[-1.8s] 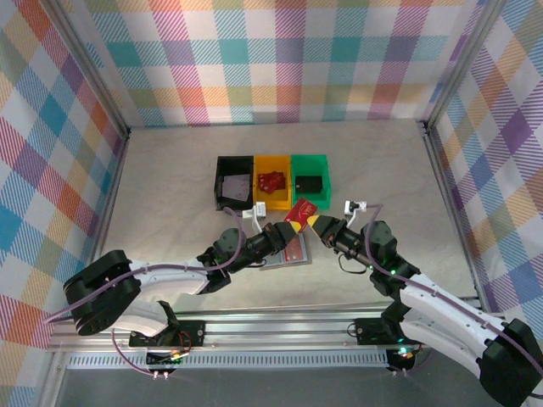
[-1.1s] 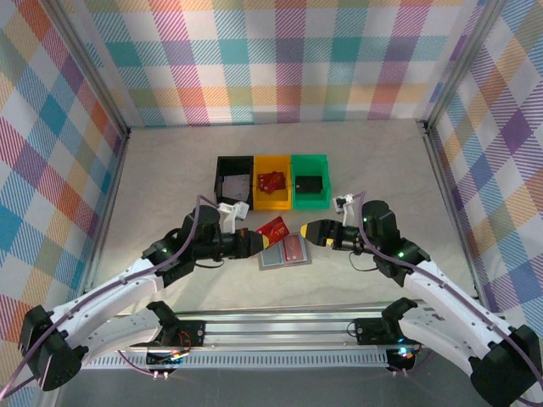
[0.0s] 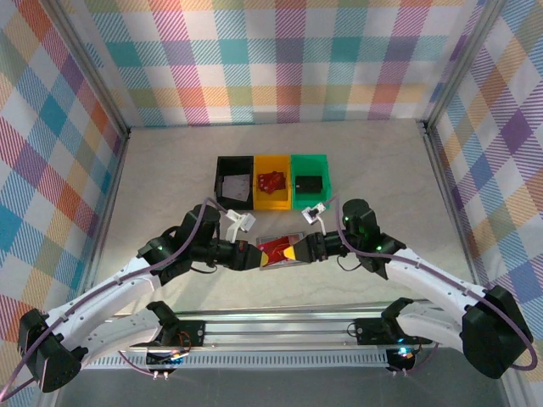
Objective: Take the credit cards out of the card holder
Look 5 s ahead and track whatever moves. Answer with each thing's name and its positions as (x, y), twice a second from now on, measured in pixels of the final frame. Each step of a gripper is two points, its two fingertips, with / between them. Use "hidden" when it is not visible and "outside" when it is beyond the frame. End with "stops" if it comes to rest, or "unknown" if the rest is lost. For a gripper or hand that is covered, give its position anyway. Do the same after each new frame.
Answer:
red credit card: (274, 252) (276, 254) (277, 253) (280, 225) (278, 200) (272, 181) stops
robot's left gripper: (266, 258)/(266, 258) (268, 260)/(268, 260) (267, 259)/(270, 260) (242, 229)/(263, 240) (193, 217)/(225, 222) (181, 214)/(216, 218) (183, 215)/(217, 219) stops
robot's right gripper: (285, 250)/(288, 248) (284, 250)/(286, 248) (286, 247)/(286, 247) (290, 234)/(290, 234) (286, 196)/(286, 196) (282, 180)/(282, 180) (276, 171)/(276, 171) (273, 173)/(273, 173) (271, 176)/(271, 176) (270, 176)/(275, 178) (271, 174)/(278, 175)

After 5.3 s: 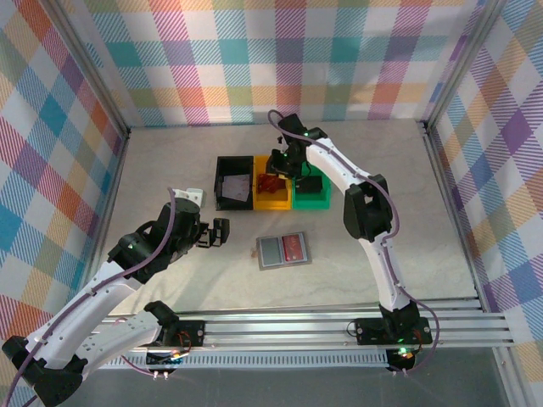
robot's left gripper: (185, 216)/(219, 222) (187, 217)/(220, 222) (198, 221)/(230, 229) (228, 234)/(259, 241) (255, 241)/(282, 241) (267, 246)/(287, 245) (270, 252)/(285, 250) (273, 253)/(286, 252) (275, 250)/(287, 249) (279, 249)/(290, 247) (283, 245)/(292, 244)
robot's right gripper: (273, 171)/(281, 173) (278, 158)/(286, 160) (298, 184)/(306, 186) (312, 227)/(316, 228) (311, 236)/(313, 236) (311, 238)/(312, 239) (310, 241)/(311, 241) stops

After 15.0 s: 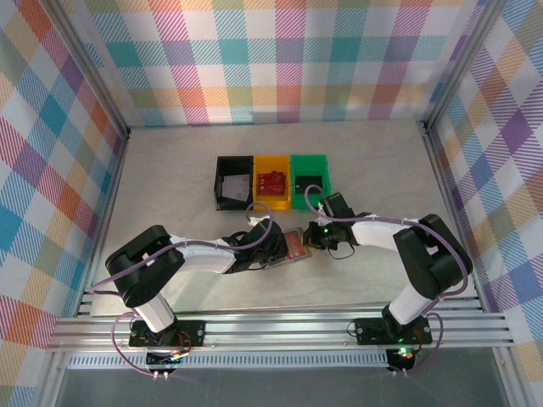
robot's right gripper: (306, 242)/(306, 242) (306, 242)/(306, 242) (304, 240)/(304, 240) (294, 242)/(294, 242) (299, 243)/(299, 243) stops

